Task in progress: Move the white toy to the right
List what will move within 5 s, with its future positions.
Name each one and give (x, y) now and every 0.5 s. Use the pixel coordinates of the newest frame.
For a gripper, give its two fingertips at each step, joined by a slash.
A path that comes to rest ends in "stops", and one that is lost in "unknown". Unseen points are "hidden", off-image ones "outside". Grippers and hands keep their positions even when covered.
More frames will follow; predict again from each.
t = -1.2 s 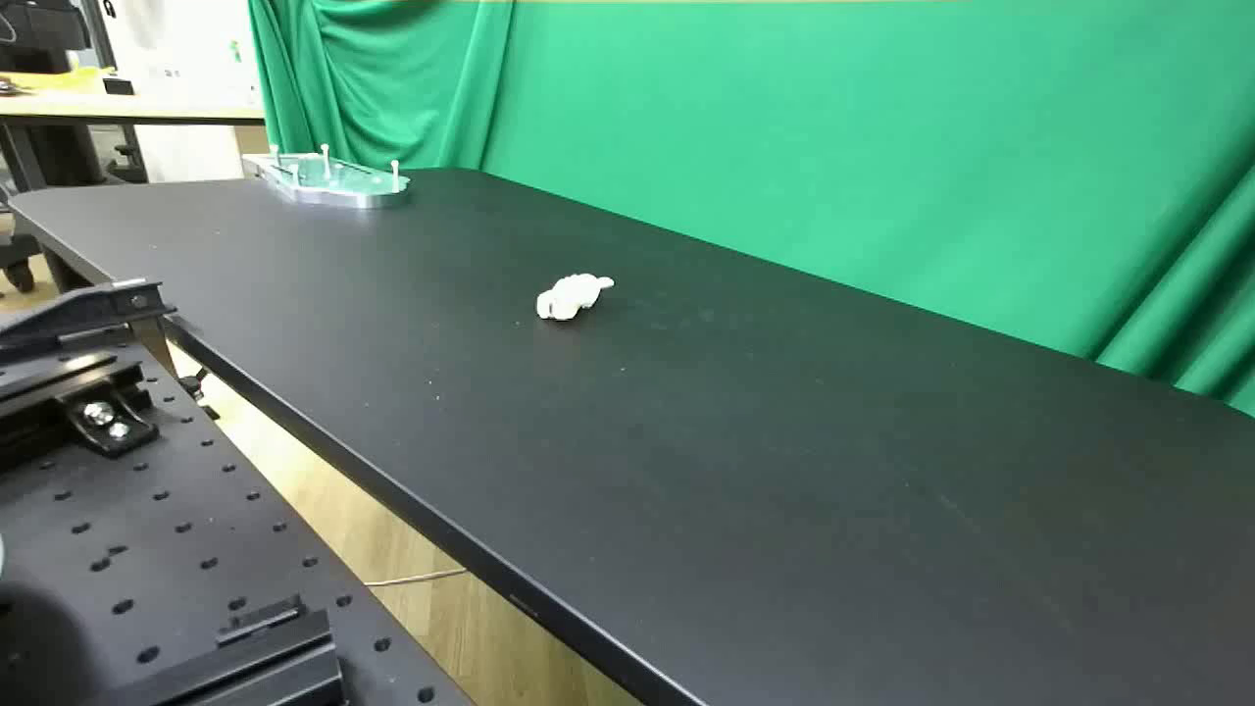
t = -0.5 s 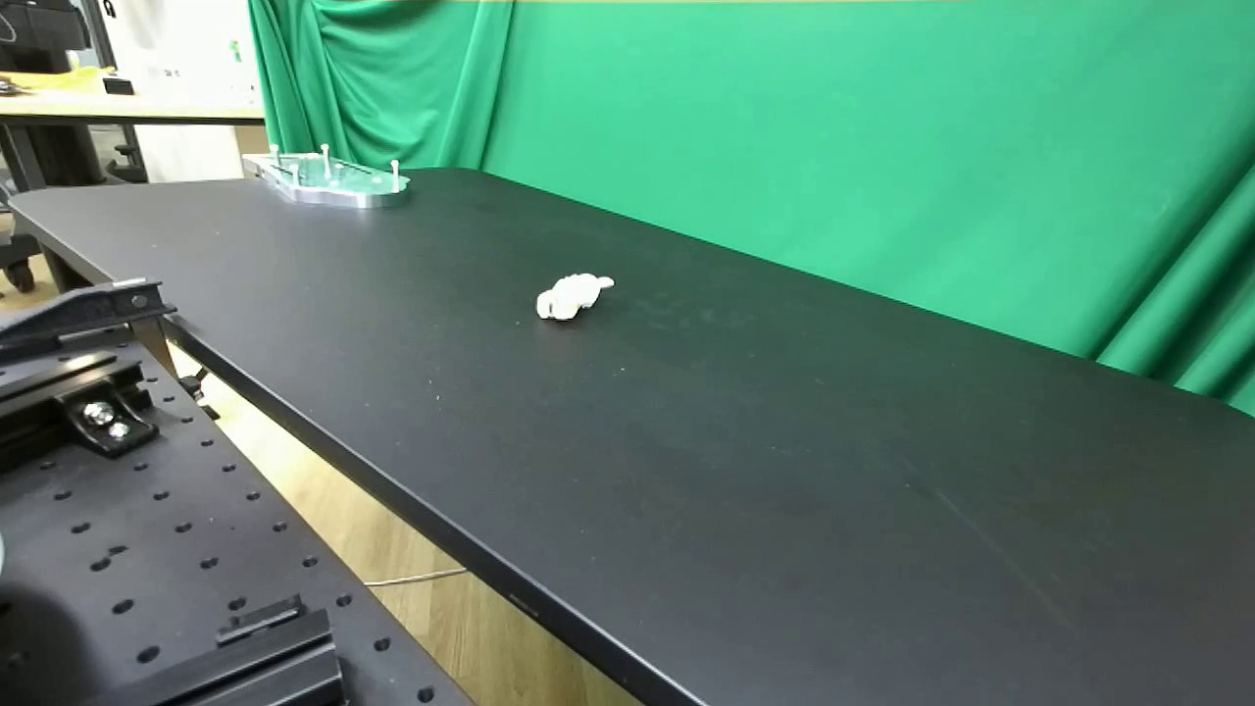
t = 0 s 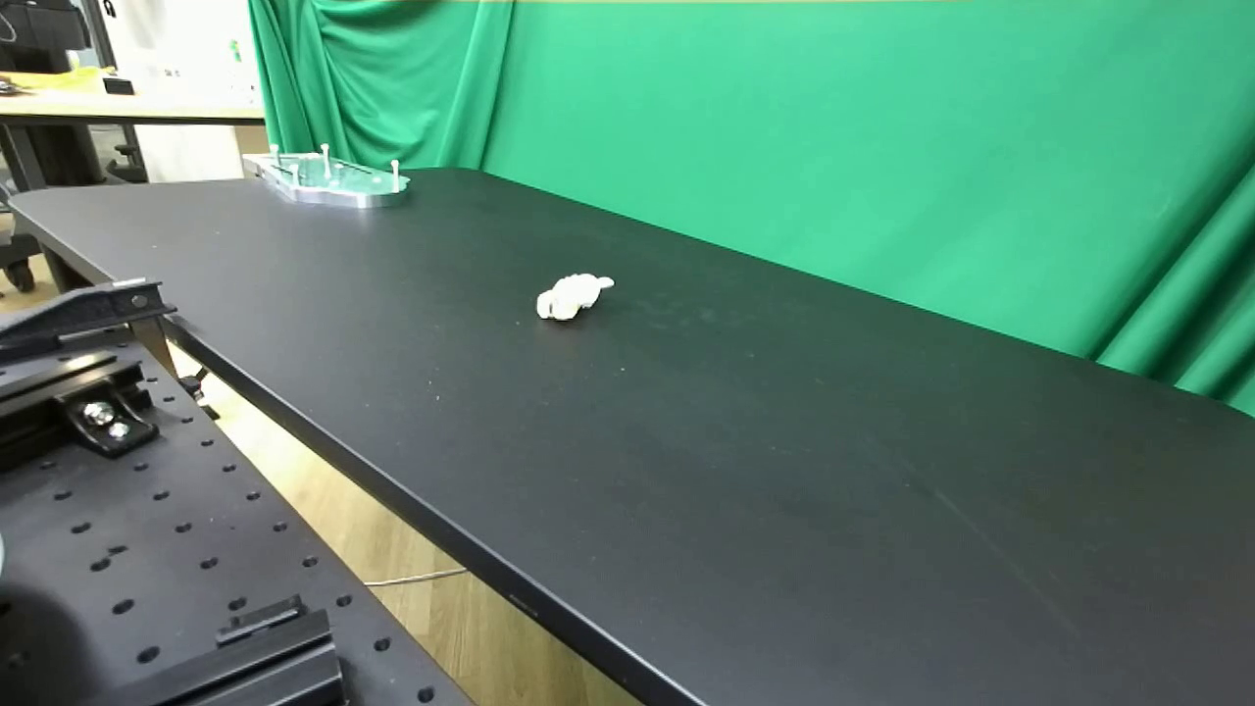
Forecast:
white plush toy: (573, 296) (573, 296) (573, 296) (573, 296) (573, 296) (573, 296) (574, 293) (577, 289) (580, 284) (625, 290) (682, 305)
robot gripper: outside (487, 26)/(555, 45) (502, 73)/(590, 93) (512, 102)/(603, 123) (524, 162)/(610, 184) (536, 221)/(618, 246) (546, 255)/(617, 278) (554, 267)/(608, 284) (563, 279)/(599, 291) (610, 292)/(641, 302) (668, 309)/(700, 319)

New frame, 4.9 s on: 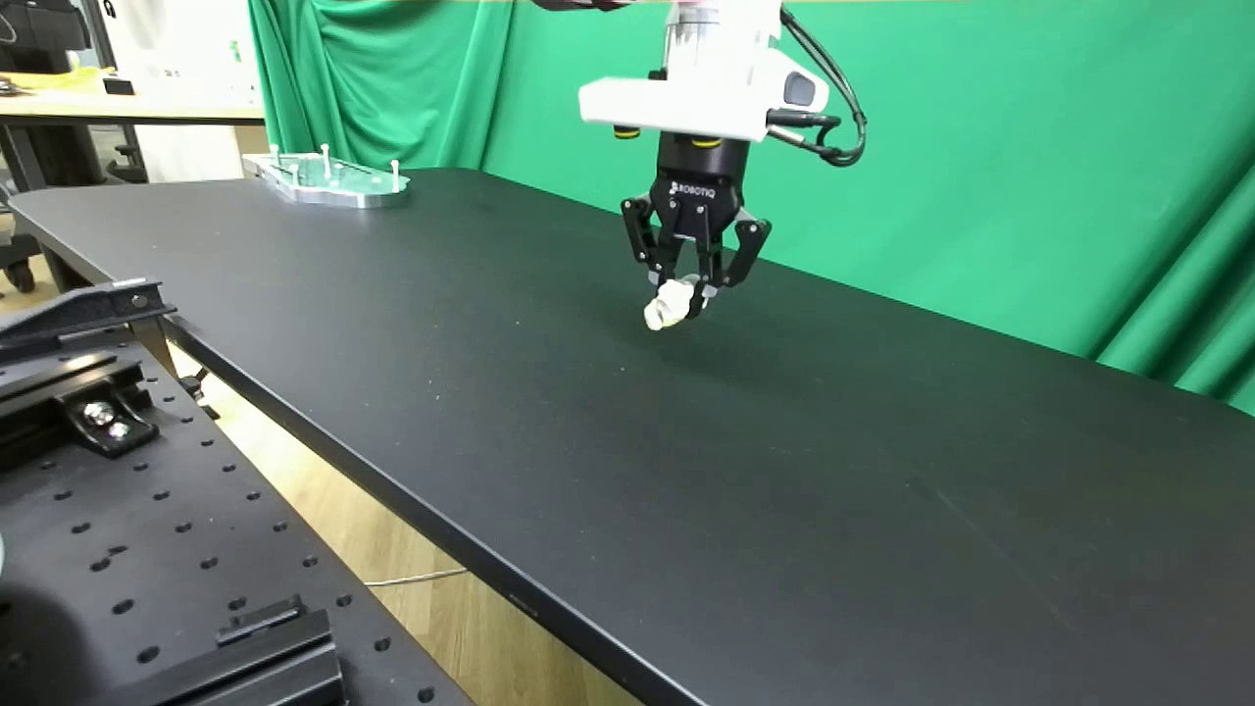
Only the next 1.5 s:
white plush toy: (677, 300) (719, 335) (732, 349) (735, 370)
robot gripper: (663, 304)/(694, 314) (703, 341)/(736, 351) (712, 355)/(750, 367) (692, 333)/(770, 360)

